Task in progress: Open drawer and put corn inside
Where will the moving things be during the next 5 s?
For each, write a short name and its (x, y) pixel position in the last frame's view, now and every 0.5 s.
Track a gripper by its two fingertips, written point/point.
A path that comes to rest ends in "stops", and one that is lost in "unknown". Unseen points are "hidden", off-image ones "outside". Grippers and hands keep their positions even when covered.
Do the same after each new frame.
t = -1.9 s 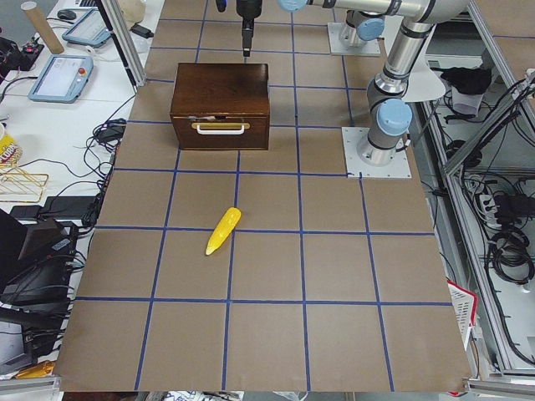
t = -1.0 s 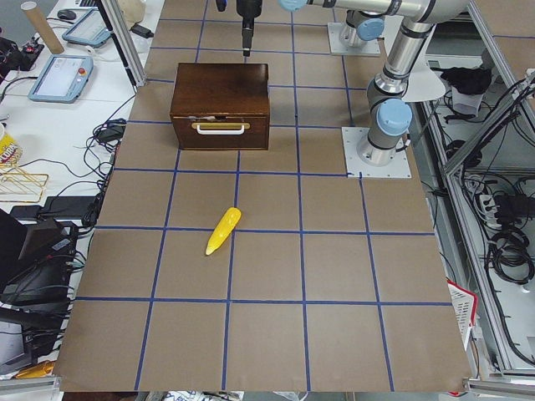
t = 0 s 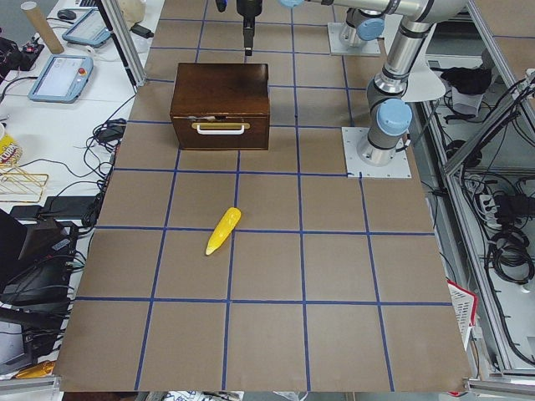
robot's left gripper: (249, 56)/(250, 40) (247, 57)/(248, 40) (246, 70)/(245, 52) (237, 108)/(239, 87) (230, 137)/(235, 115) (223, 149)/(230, 127) (222, 152)/(227, 129) (222, 151)/(224, 128) stops

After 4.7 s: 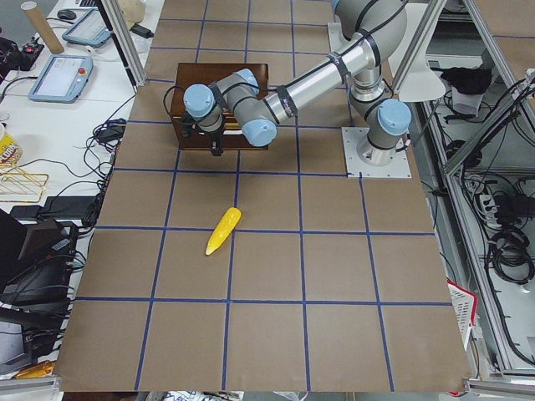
wooden drawer with white handle: (221, 123) (221, 124) (221, 124) (221, 126) (221, 128) (221, 134) (221, 139) stops
robot's left gripper: (221, 151)/(222, 129) (220, 154)/(221, 131) (218, 156)/(219, 134) (216, 158)/(218, 136) (216, 162)/(217, 139) (218, 170)/(217, 147) (219, 178)/(218, 154) (220, 181)/(218, 157) (220, 182)/(219, 158) (221, 194)/(224, 170) (221, 211)/(230, 188)

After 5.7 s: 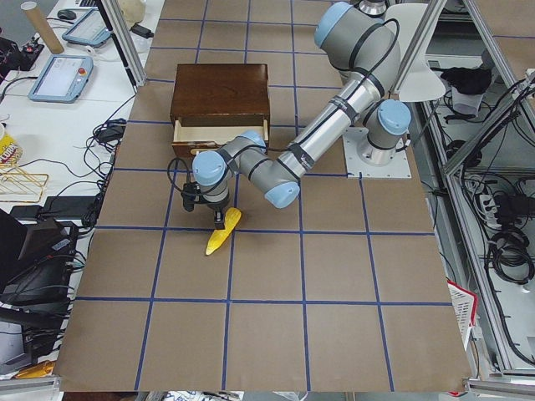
yellow corn cob: (224, 230) (224, 230) (223, 230) (221, 231) (219, 231) (218, 225) (217, 205) (216, 177) (215, 144) (216, 131) (218, 128)
robot's left gripper: (221, 224)/(221, 200) (231, 234)/(224, 211) (230, 238)/(222, 217) (227, 237)/(222, 222) (226, 234)/(223, 224) (224, 230)/(221, 220) (222, 209)/(221, 203) (224, 178)/(223, 171) (221, 144)/(223, 138) (220, 127)/(223, 122) (223, 127)/(225, 122)

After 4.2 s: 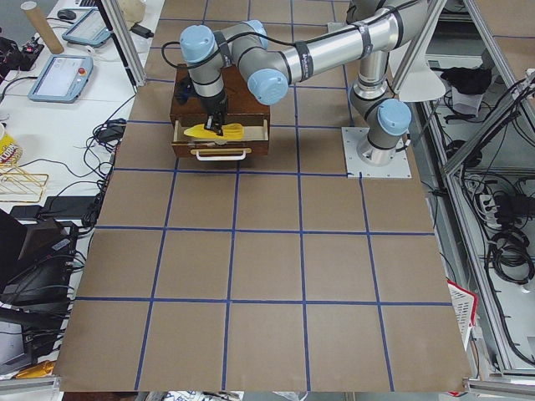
yellow corn cob: (215, 132) (217, 130) (219, 128) (220, 126) (221, 126) (223, 125) (223, 124) (222, 124) stops
robot's left gripper: (221, 136)/(223, 131) (221, 126)/(224, 121) (223, 129)/(226, 124) (226, 132)/(228, 127) (225, 133)/(229, 125) (223, 134)/(230, 118) (220, 129)/(228, 111) (220, 117)/(229, 97) (226, 90)/(232, 71) (239, 63)/(242, 45) (250, 53)/(252, 36)

